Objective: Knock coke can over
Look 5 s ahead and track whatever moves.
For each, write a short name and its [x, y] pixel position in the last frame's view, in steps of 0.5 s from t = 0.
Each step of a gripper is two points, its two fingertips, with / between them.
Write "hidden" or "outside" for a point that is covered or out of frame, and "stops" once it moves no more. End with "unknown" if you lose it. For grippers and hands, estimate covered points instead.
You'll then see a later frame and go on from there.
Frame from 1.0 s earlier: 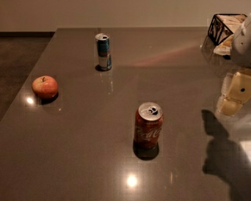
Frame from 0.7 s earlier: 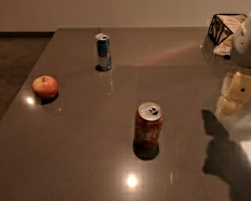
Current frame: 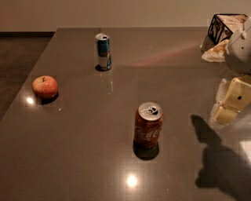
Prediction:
red Coca-Cola can: [148, 125] [148, 125] [148, 125] [148, 125] [148, 125] [149, 124] [150, 122] [158, 113] [165, 106] [164, 102] [160, 100]
robot gripper: [215, 126]/[203, 57] [184, 139]/[175, 67] [158, 150]/[152, 76] [154, 153]/[147, 82] [152, 154]/[145, 86] [146, 139]/[142, 98] [146, 129]/[142, 104] [154, 120]/[150, 95] [161, 112]/[156, 88] [160, 109]/[156, 86] [155, 109]/[153, 86]

